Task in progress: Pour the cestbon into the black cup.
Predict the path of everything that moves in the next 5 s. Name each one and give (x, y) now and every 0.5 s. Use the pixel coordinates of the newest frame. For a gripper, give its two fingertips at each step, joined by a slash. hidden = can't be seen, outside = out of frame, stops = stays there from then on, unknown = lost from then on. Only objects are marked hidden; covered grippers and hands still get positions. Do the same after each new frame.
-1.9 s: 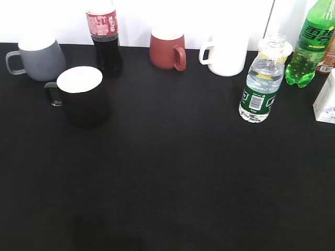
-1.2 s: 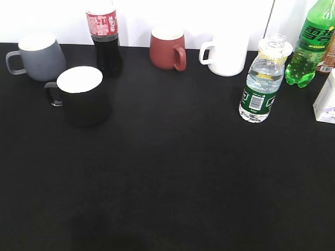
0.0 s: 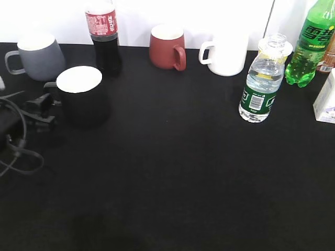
black cup with white interior: (82, 97) (82, 97) (82, 96) (70, 58) (70, 55) (72, 58) (72, 58) (74, 61) (143, 85) (200, 105) (212, 113)
clear green-labelled water bottle: (262, 82) (262, 82) (262, 82) (262, 82) (262, 82) (262, 82) (262, 82) (263, 81) (286, 36) (304, 6) (306, 9)
robot's left gripper: (25, 98)/(47, 99) (33, 93)/(54, 95) (52, 85)/(64, 87) (44, 41)/(46, 41) (47, 31)/(49, 32) (48, 36)/(50, 37) (48, 36)/(50, 37) (48, 36)/(50, 37) (119, 69)/(120, 70) (195, 64)/(197, 65) (202, 72)/(204, 74)
robot's right gripper: outside outside outside outside outside (283, 106)/(315, 100) (254, 96)/(286, 94) (243, 84)/(265, 83) (242, 59)/(266, 41) (279, 13)/outside (282, 14)/outside

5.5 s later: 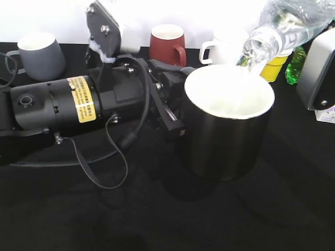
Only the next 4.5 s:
black cup with white interior: (224, 121) (158, 92) (92, 63) (80, 86) stops
clear green-labelled water bottle: (309, 11) (299, 11) (289, 11) (288, 12) (286, 17) (266, 56) (250, 84) stops
robot's left gripper: (202, 78)/(204, 79) (192, 70)/(194, 72) (72, 41)/(74, 41) (55, 75)/(56, 75) (36, 84)/(49, 86) (23, 48)/(39, 54) (18, 59)/(34, 67) outside outside outside
robot's right gripper: (284, 5)/outside (265, 9)/outside (264, 2)/outside (263, 2)/outside (263, 3)/outside (232, 74)/(254, 68) (236, 102)/(264, 95) (317, 84)/outside outside outside

